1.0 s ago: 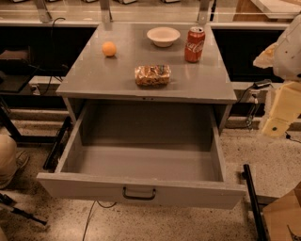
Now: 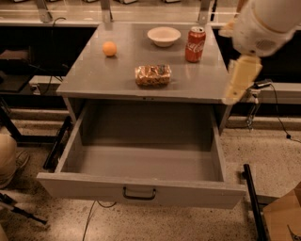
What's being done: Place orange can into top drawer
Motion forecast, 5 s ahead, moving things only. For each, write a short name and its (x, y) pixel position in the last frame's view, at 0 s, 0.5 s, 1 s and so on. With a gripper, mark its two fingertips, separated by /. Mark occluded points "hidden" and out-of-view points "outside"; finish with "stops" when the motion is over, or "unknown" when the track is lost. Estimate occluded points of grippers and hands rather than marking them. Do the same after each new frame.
orange patterned can: (153, 75) (153, 75) (153, 75) (153, 75) (156, 74) (160, 73) (176, 70) (184, 90) (182, 96) (171, 115) (153, 132)
robot gripper: (228, 102)/(221, 33) (198, 83)/(192, 26) (166, 82)/(167, 41) (158, 87)/(159, 52) (156, 86)/(158, 59) (158, 83)/(160, 64) (172, 82)/(174, 64) (180, 103)/(182, 83) (176, 109)/(179, 89) (165, 127)/(169, 109) (147, 143)/(151, 126)

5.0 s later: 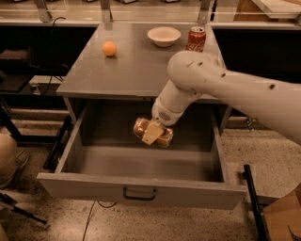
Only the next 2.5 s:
orange patterned can: (153, 132) (145, 137) (140, 142) (139, 146) (139, 151) (138, 153)
robot gripper: (147, 143)/(151, 126) (138, 146)/(143, 132) (133, 151)/(139, 137) (132, 156)/(139, 138) (131, 162)/(139, 139) (130, 166)/(139, 140)

